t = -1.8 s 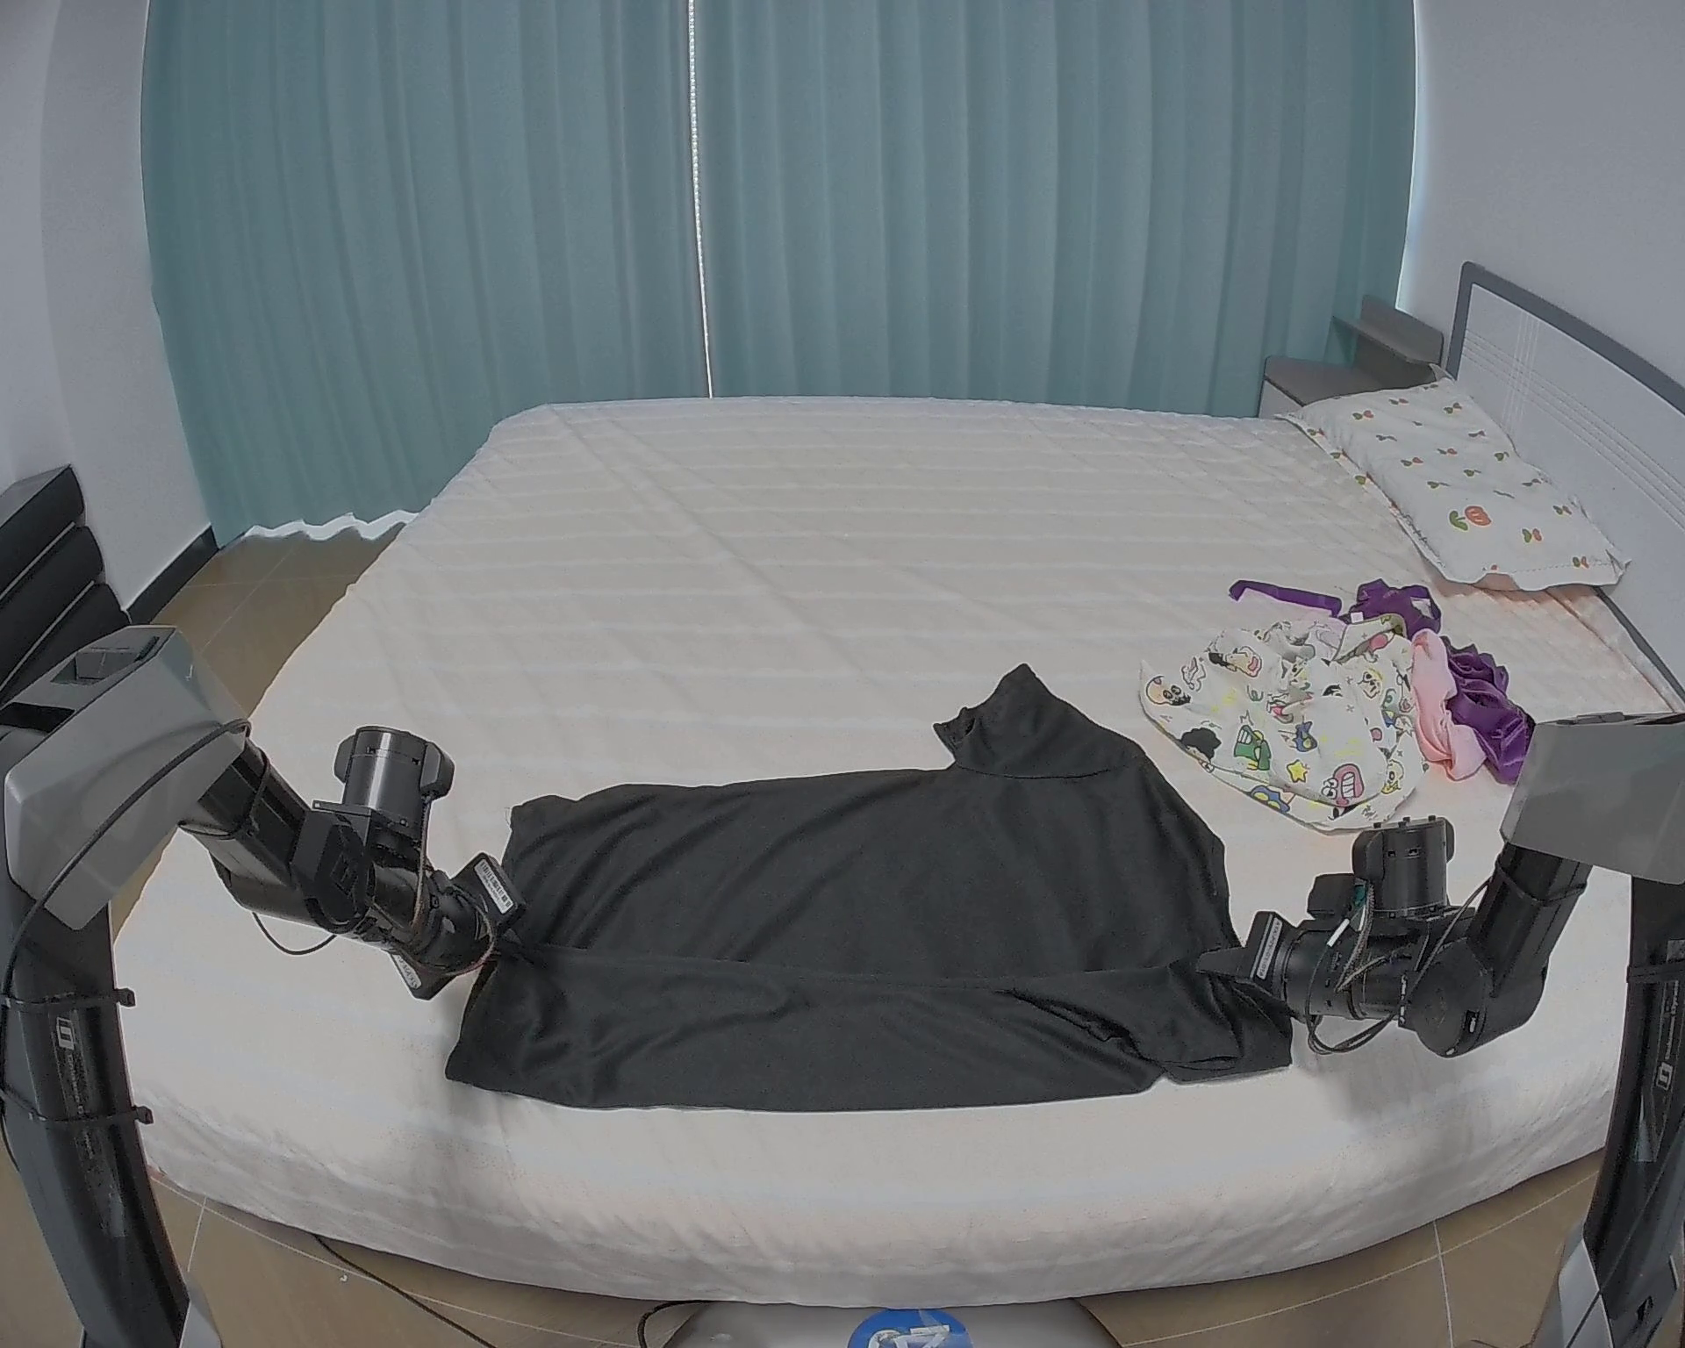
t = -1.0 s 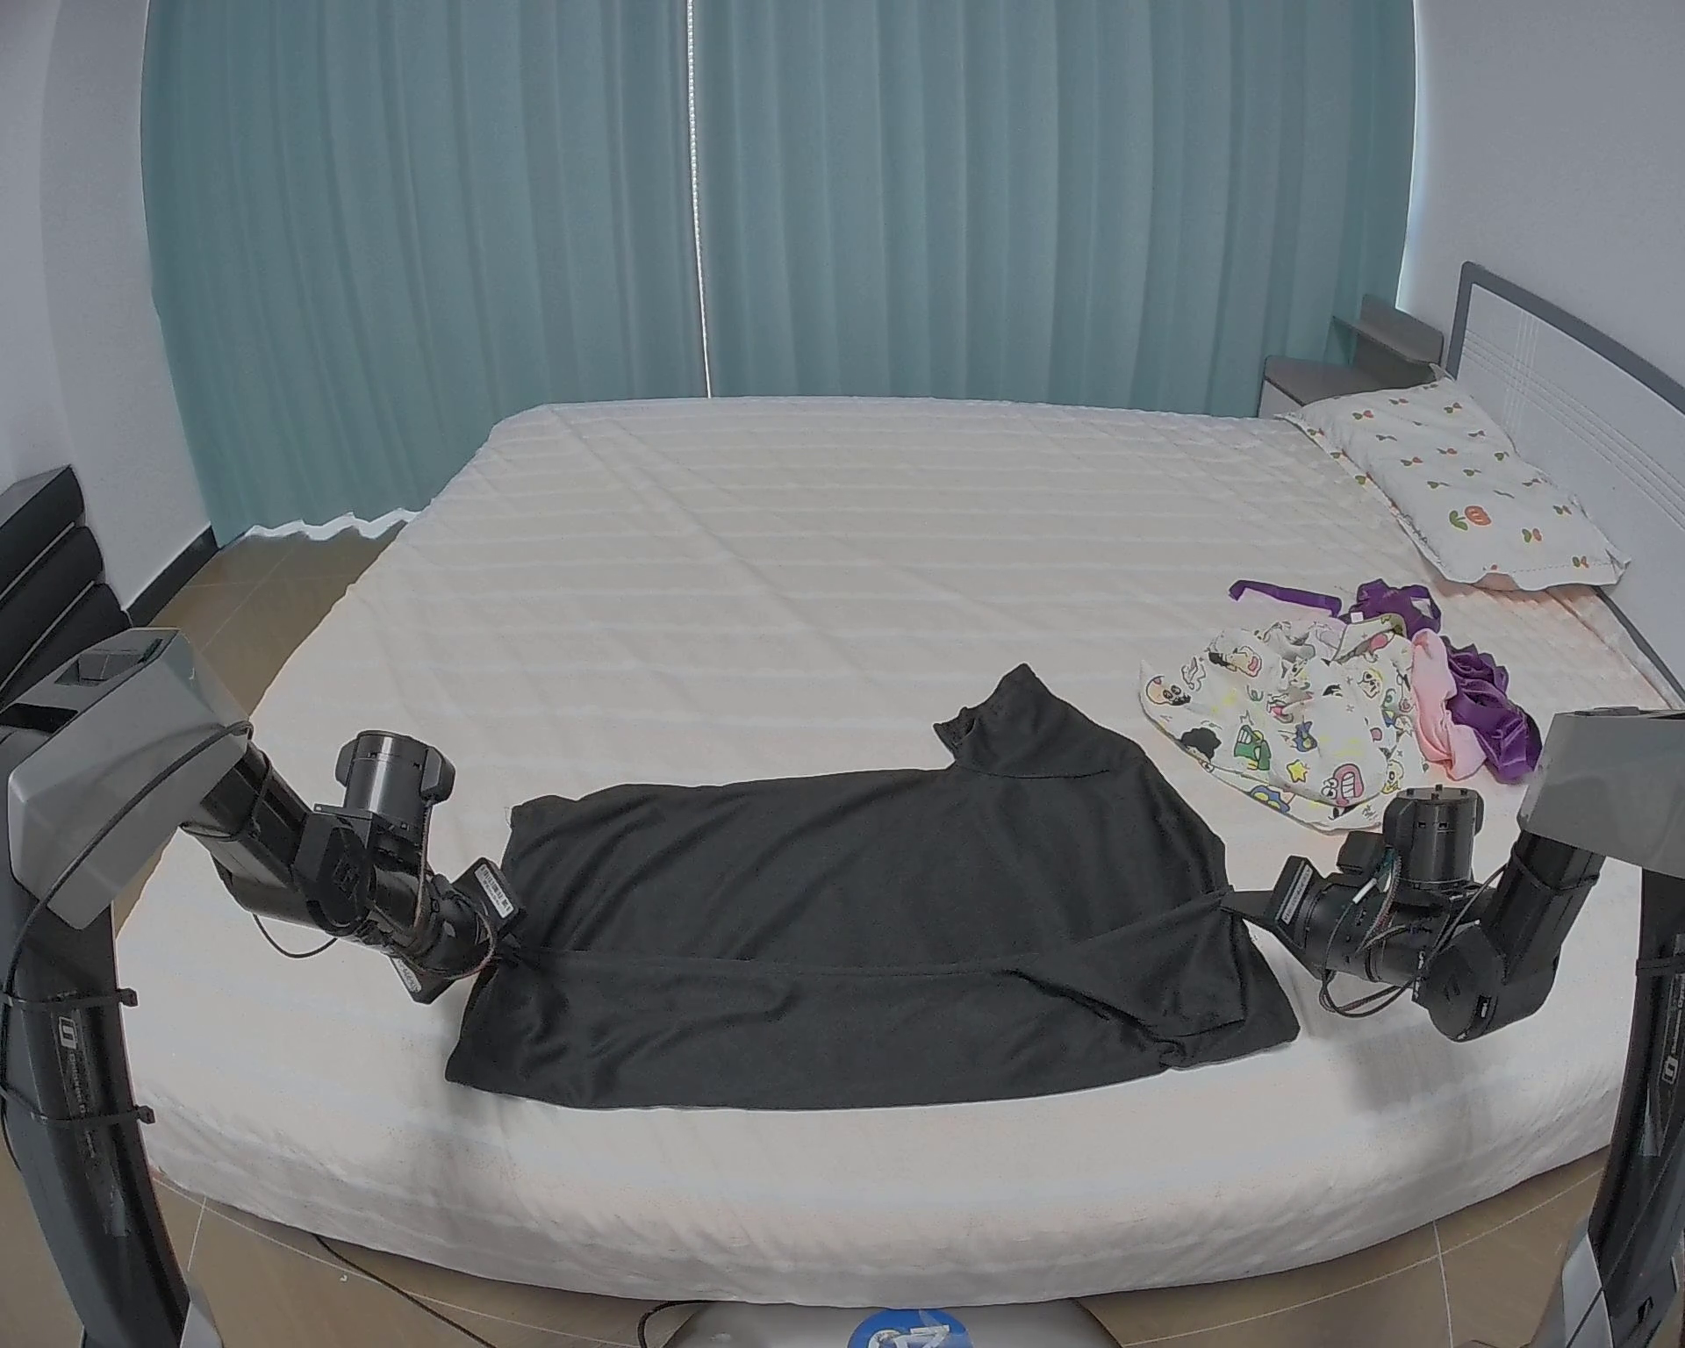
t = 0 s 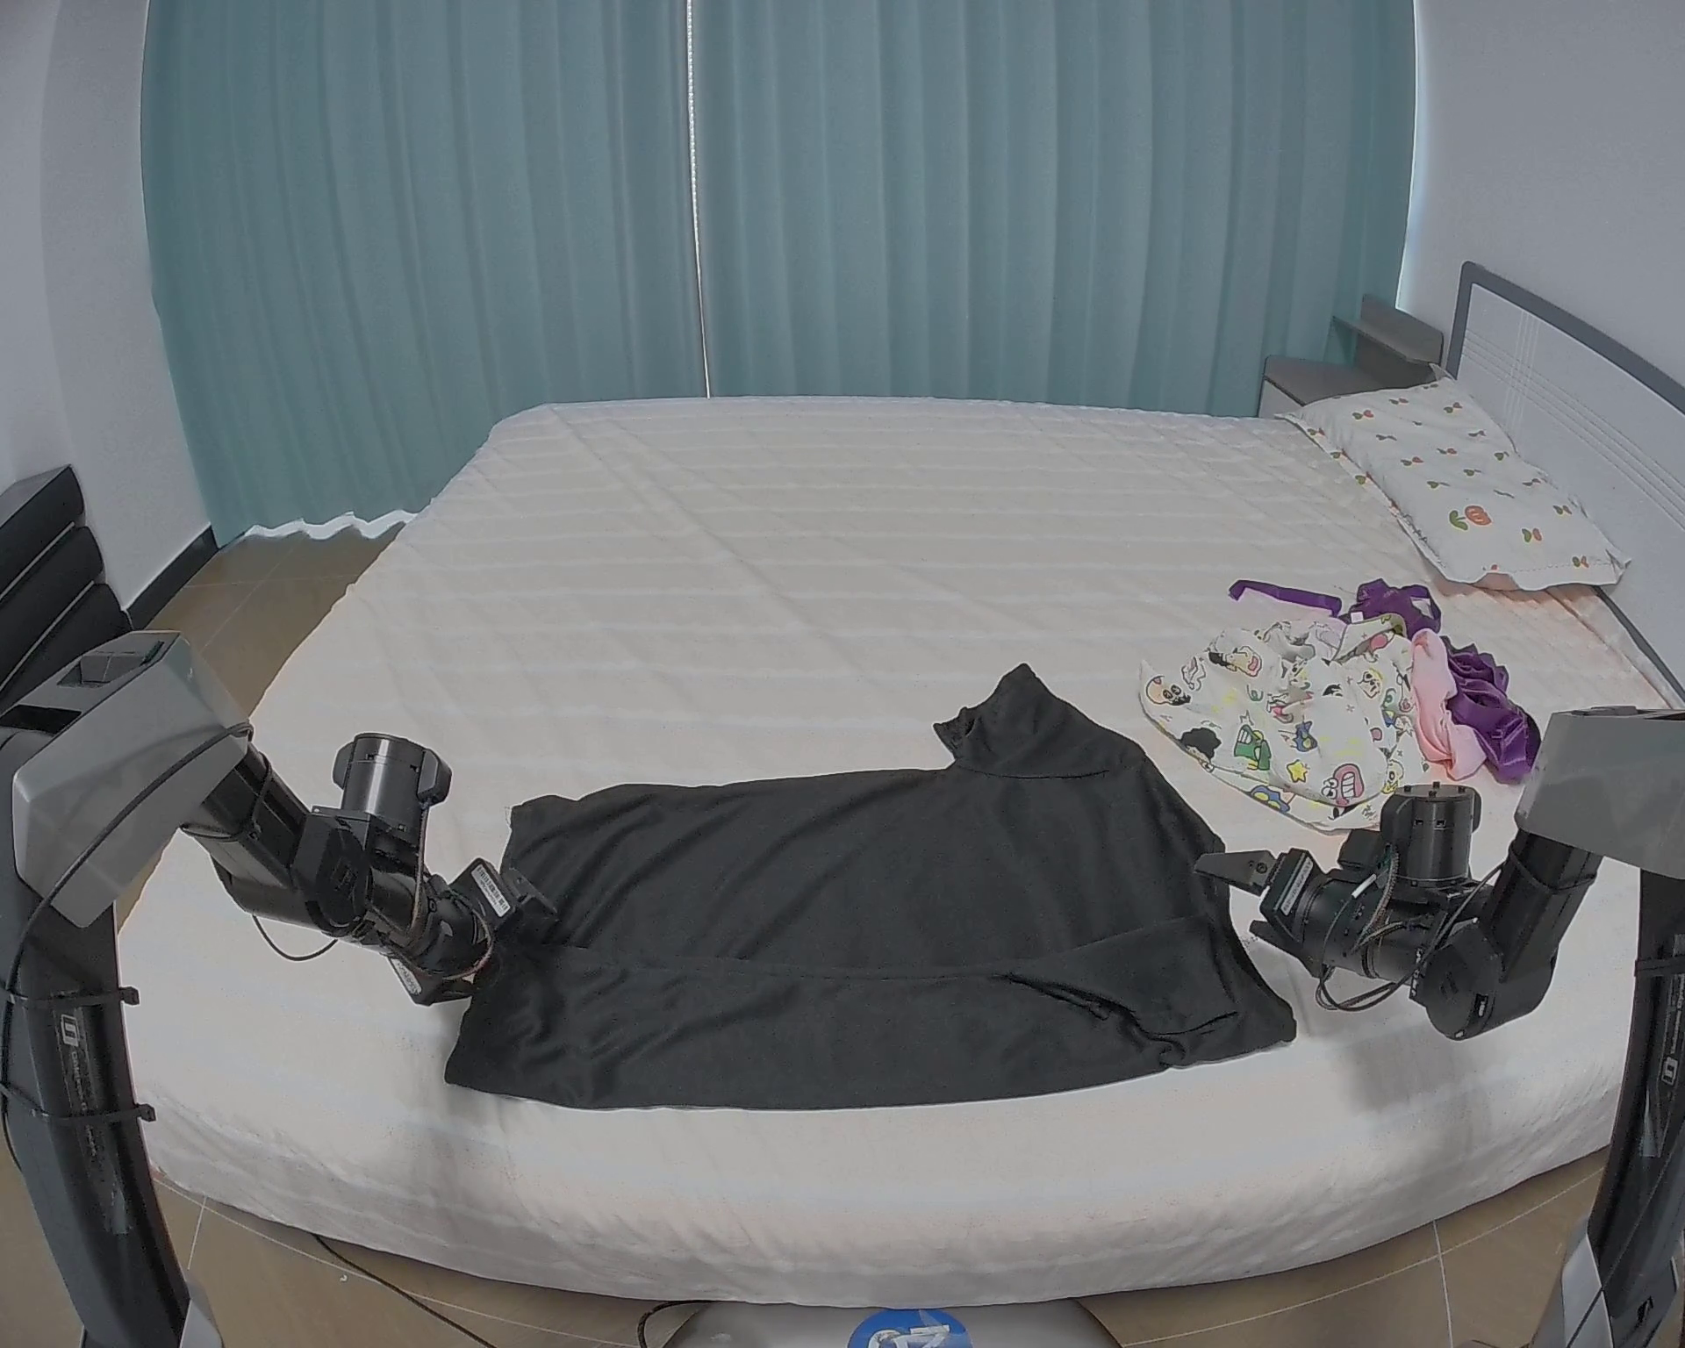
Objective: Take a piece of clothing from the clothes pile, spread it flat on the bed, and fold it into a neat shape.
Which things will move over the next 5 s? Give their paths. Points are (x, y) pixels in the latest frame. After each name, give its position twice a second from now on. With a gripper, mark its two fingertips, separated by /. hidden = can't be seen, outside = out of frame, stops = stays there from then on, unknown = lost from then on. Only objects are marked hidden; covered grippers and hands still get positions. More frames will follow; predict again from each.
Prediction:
black T-shirt: (890, 927) (890, 927) (890, 906) (887, 893) stops
robot's left gripper: (473, 984)/(551, 909) (474, 956)/(526, 856) stops
robot's right gripper: (1204, 856)/(1255, 919) (1144, 916)/(1211, 981) (1129, 938)/(1200, 1000) (1114, 920)/(1180, 988) (1106, 932)/(1173, 996) (1150, 957)/(1154, 960) (1169, 899)/(1173, 903) (1170, 870)/(1174, 875) (1170, 850)/(1173, 854) (1160, 852)/(1224, 924) (1159, 868)/(1224, 931)

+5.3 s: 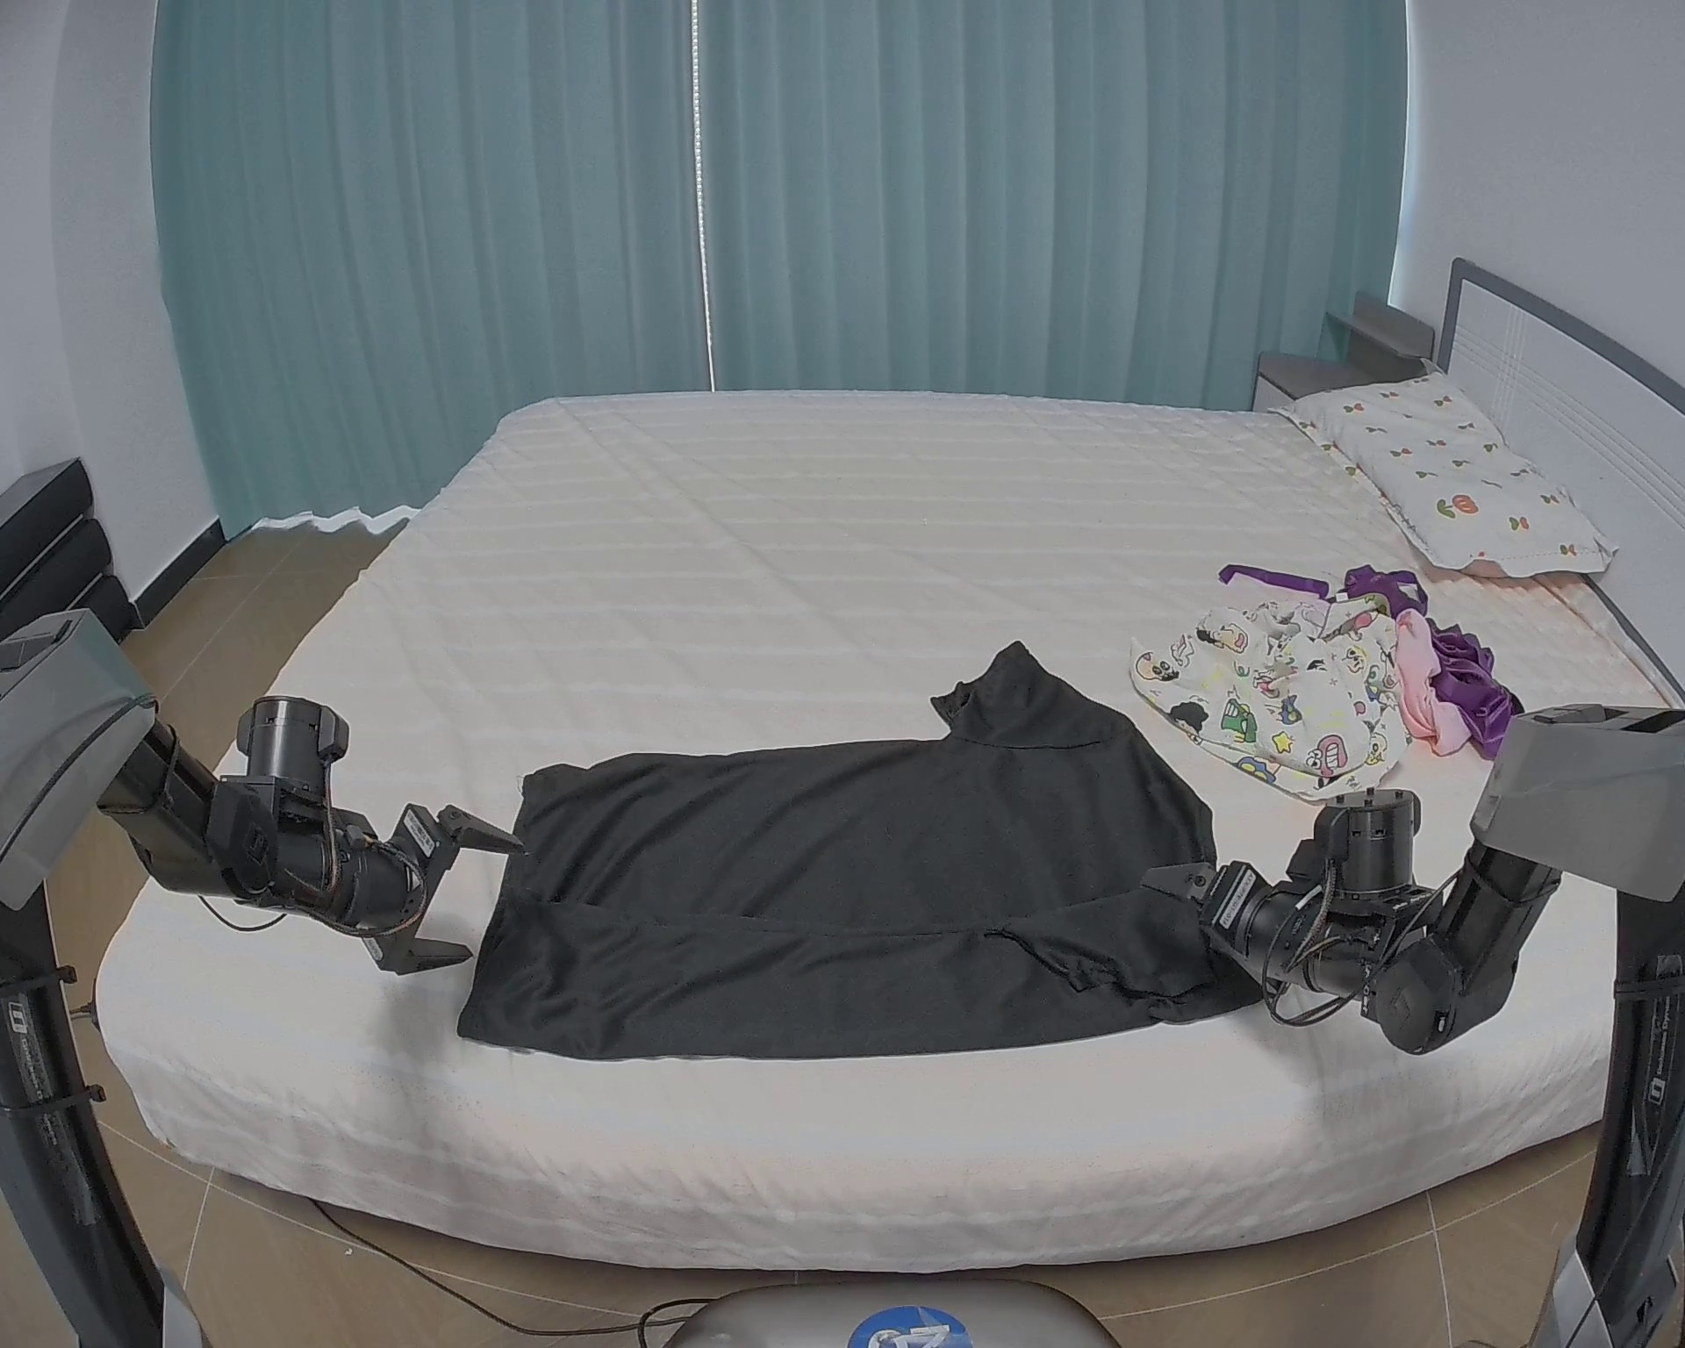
robot's right gripper: (1151, 875)/(1215, 936) (1157, 899)/(1209, 943) (1195, 933)/(1199, 936) (1222, 918)/(1226, 922) (1186, 846)/(1247, 911) (1031, 911)/(1105, 971) (1012, 949)/(1097, 988) (1012, 947)/(1107, 965) (1014, 960)/(1109, 976) (1027, 963)/(1102, 975) (1072, 975)/(1078, 976)

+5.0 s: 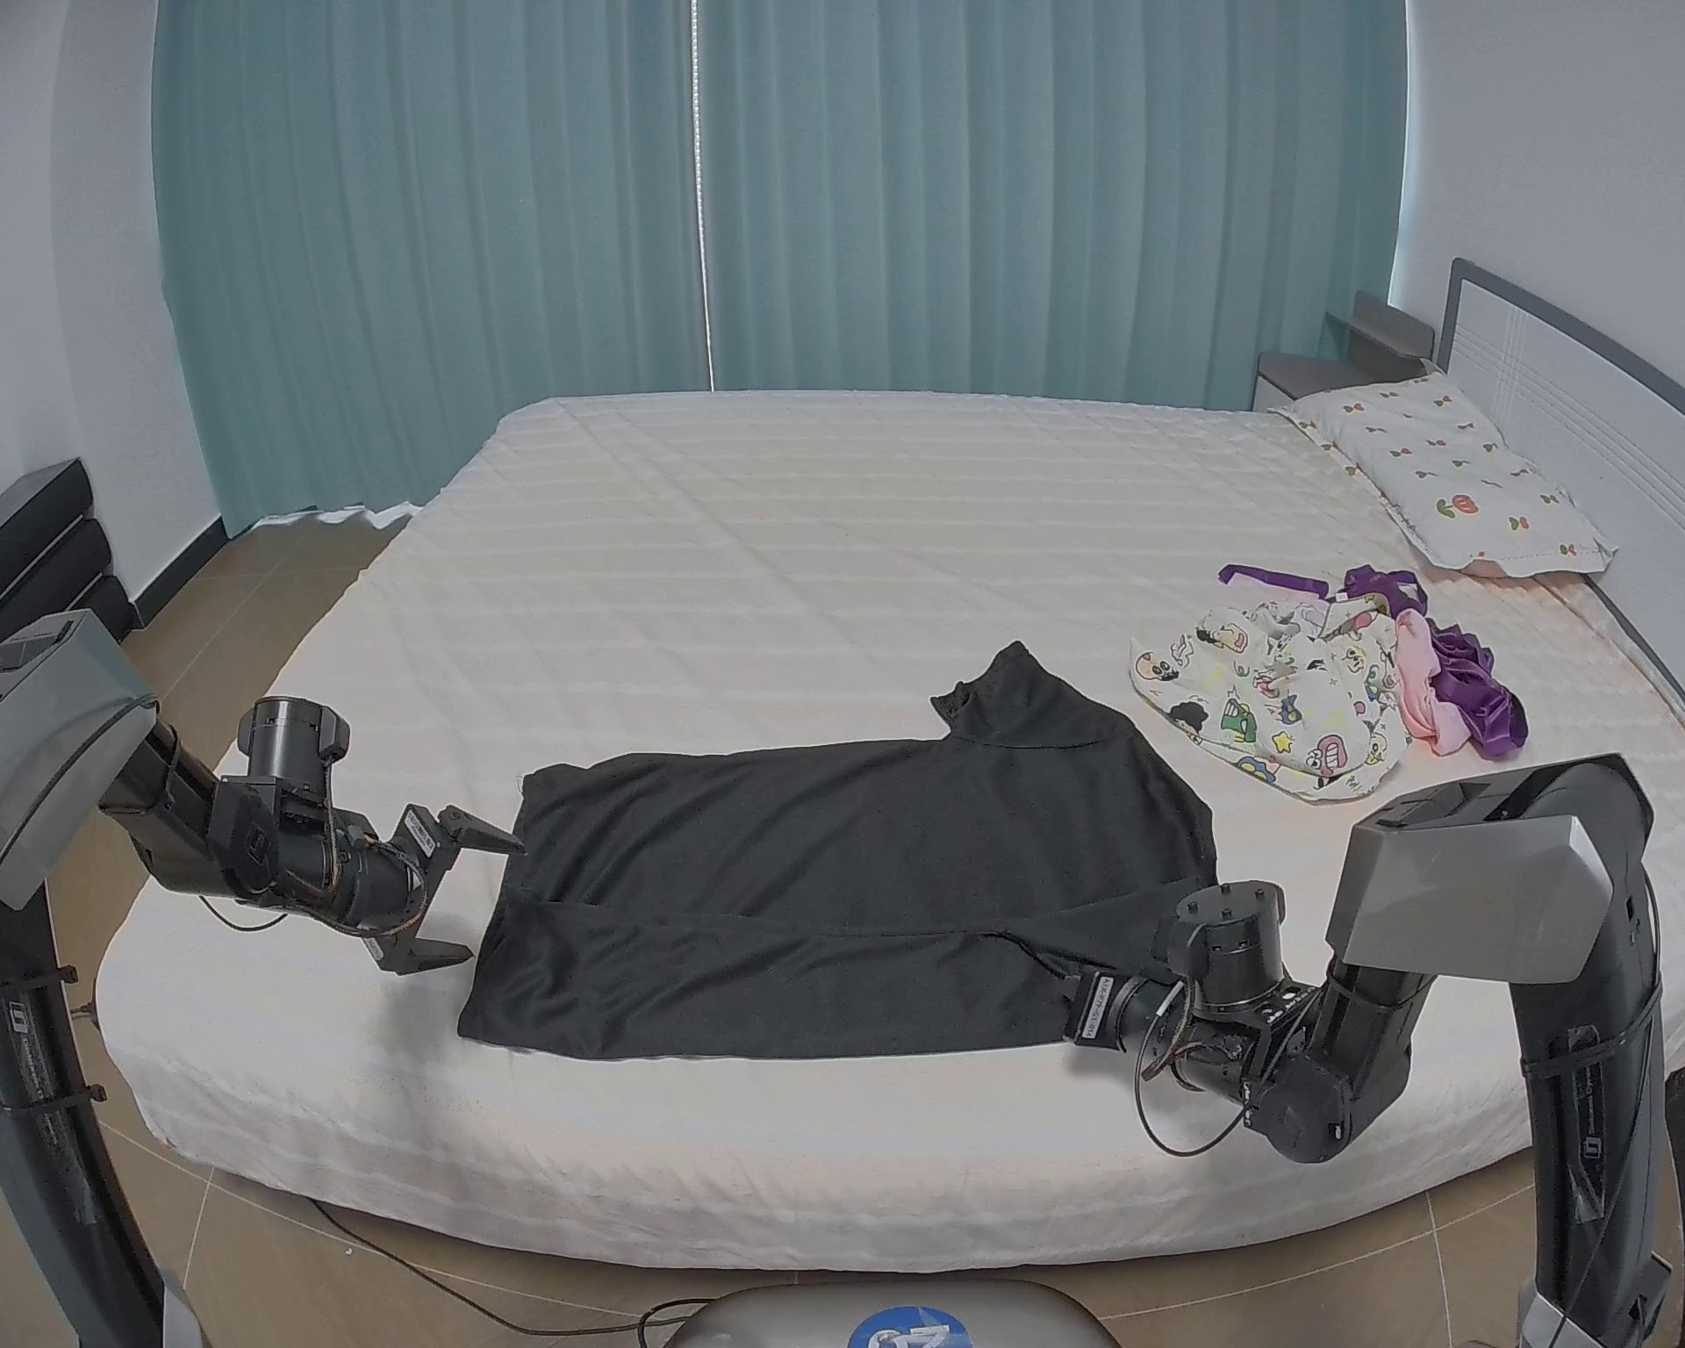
black T-shirt: (887, 890) (887, 890) (887, 890) (887, 890) (887, 890) (887, 890) (887, 890) (885, 892) (875, 910) (863, 931) (850, 953)
robot's right gripper: (1072, 975)/(1078, 976) (1031, 968)/(1119, 984) (1031, 963)/(1110, 978) (1075, 977)/(1081, 979) (1081, 973)/(1086, 975) (1039, 937)/(1132, 969) (1125, 818)/(1190, 885) (1146, 794)/(1205, 866) stops

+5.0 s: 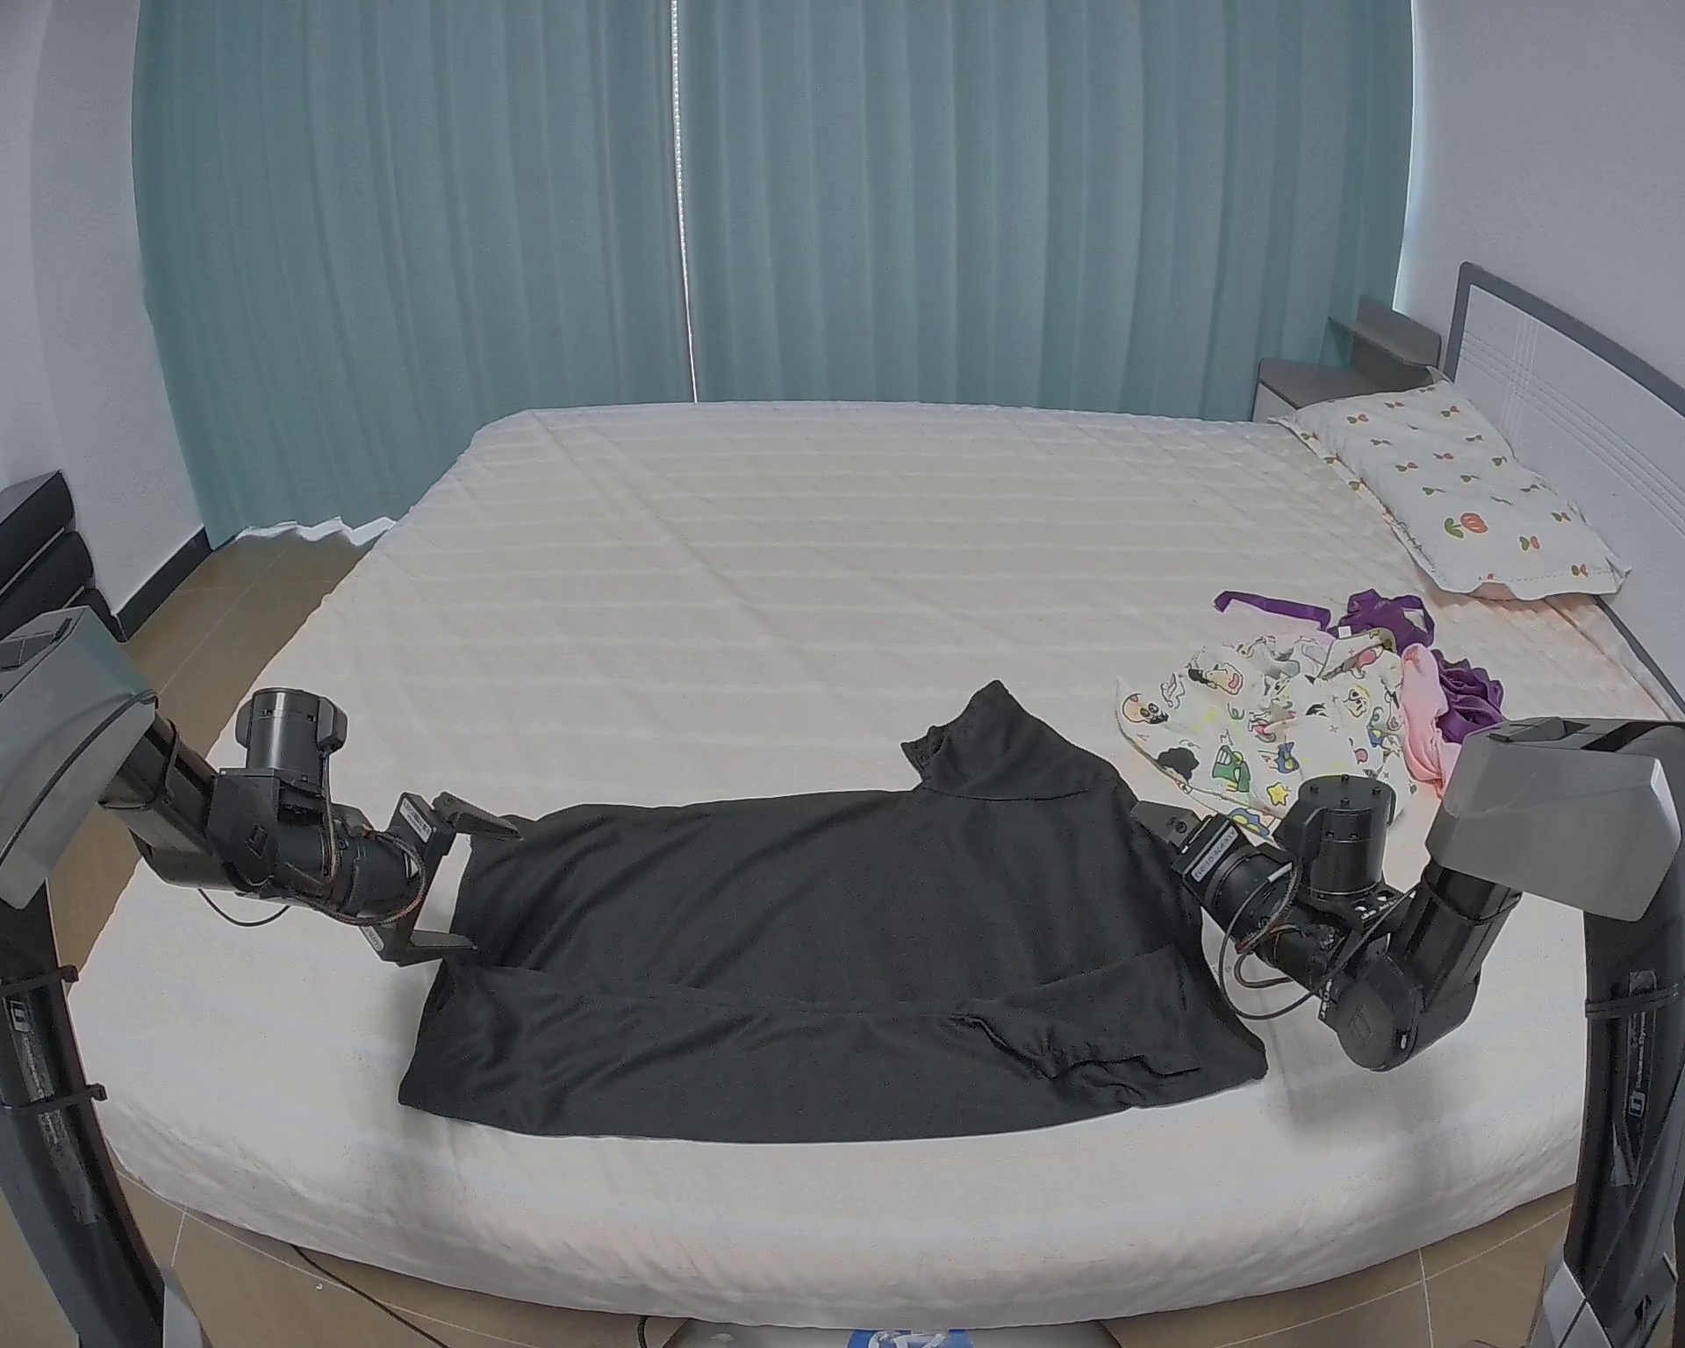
robot's left gripper: (470, 937)/(515, 833) (459, 926)/(505, 822) (453, 840)/(502, 741) (457, 820)/(528, 752) (464, 830)/(547, 794) (479, 834)/(524, 818) (483, 795)/(489, 792) stops
robot's right gripper: (1144, 803)/(1203, 874) (1142, 805)/(1202, 876) (1139, 805)/(1200, 875) (1121, 806)/(1184, 874) (1103, 830)/(1168, 894) (1099, 831)/(1166, 894) (1091, 814)/(1168, 871) (1069, 720)/(1151, 770) (1073, 729)/(1155, 764) (1065, 731)/(1141, 773) (1102, 761)/(1110, 765)

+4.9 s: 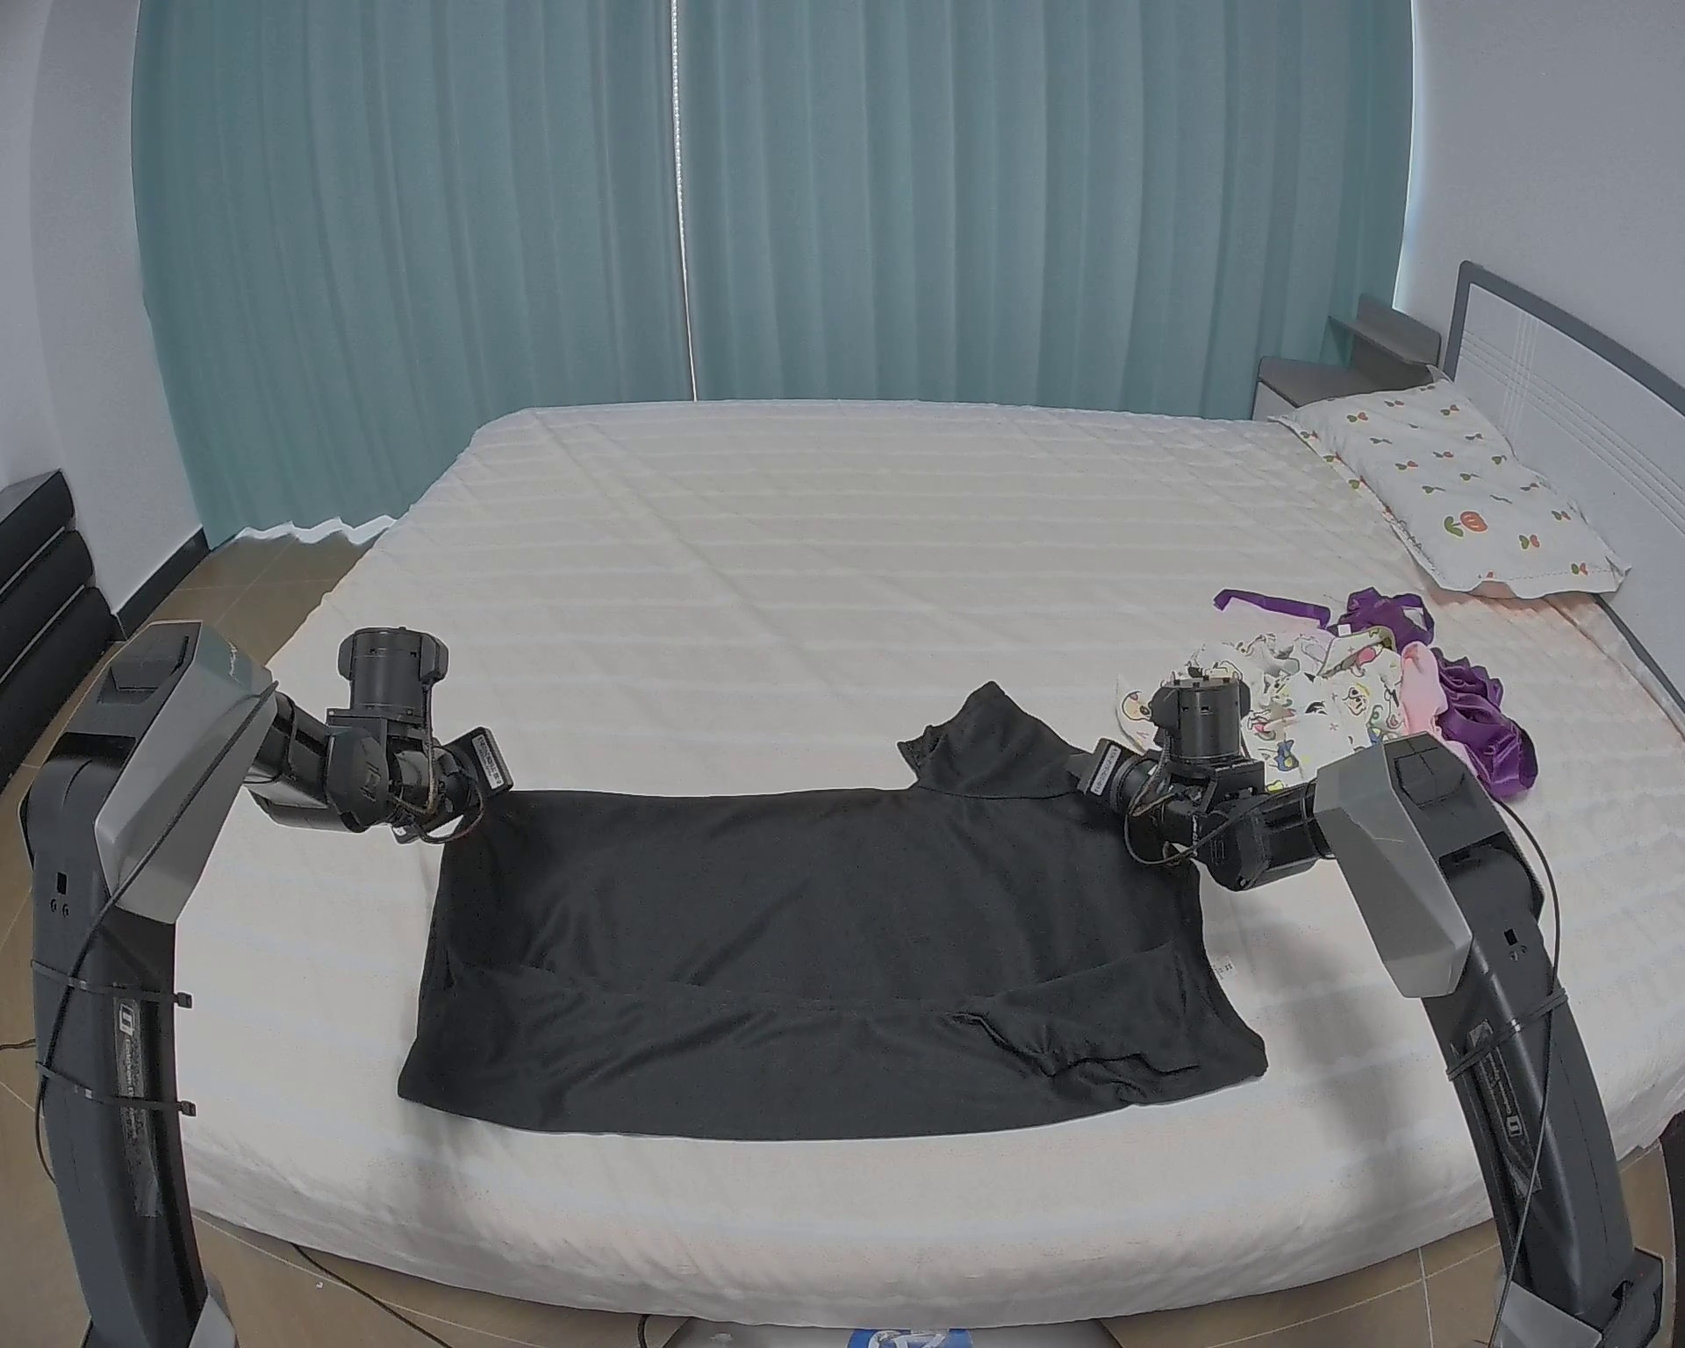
black T-shirt: (842, 948) (842, 943) (837, 940) (837, 937) (835, 969) (848, 998) stops
robot's left gripper: (479, 790)/(485, 787) (474, 784)/(480, 781) (460, 776)/(466, 773) (445, 785)/(451, 782) (430, 842)/(437, 839) (428, 932)/(435, 929) (428, 985)/(445, 978) (387, 990)/(477, 942) (423, 959)/(467, 847) (459, 964)/(492, 846) (469, 990)/(508, 877)
robot's right gripper: (1087, 759)/(1113, 773) (1117, 732)/(1121, 735) (1135, 718)/(1140, 721) (1151, 722)/(1156, 725) (1170, 800)/(1175, 802) (1175, 876)/(1180, 877) (1173, 934)/(1181, 936) (1144, 889)/(1235, 912) (1098, 839)/(1180, 876) (1051, 850)/(1129, 888) (1057, 847)/(1134, 883)

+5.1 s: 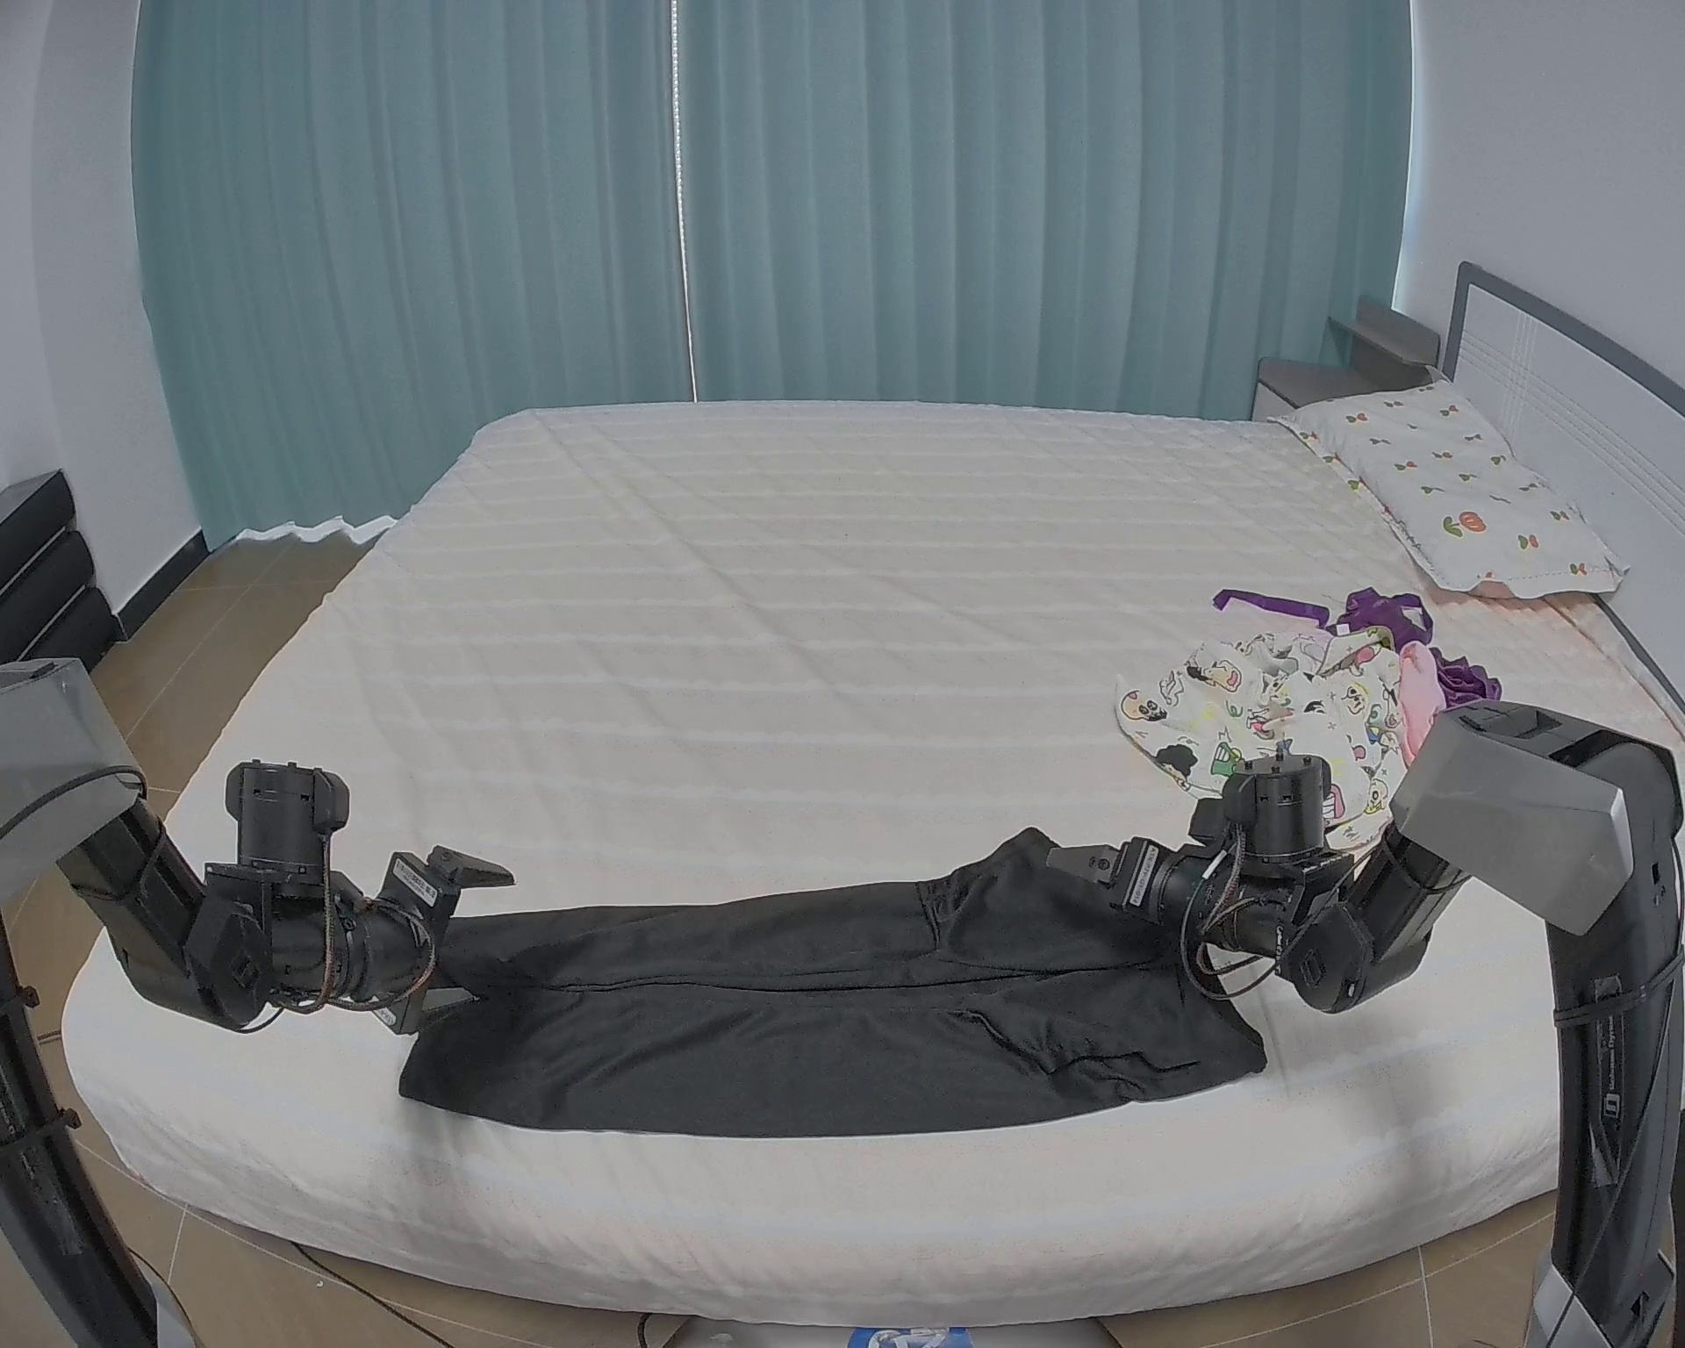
robot's right gripper: (1056, 849)/(1133, 884) (1084, 871)/(1110, 882) (1123, 878)/(1128, 880) (1117, 875)/(1134, 882) (1072, 864)/(1147, 897) (1122, 887)/(1126, 889) (1144, 901)/(1148, 903) (1152, 930)/(1156, 931) (1122, 946)/(1180, 954) (1096, 880)/(1165, 912) (1099, 900)/(1123, 912)

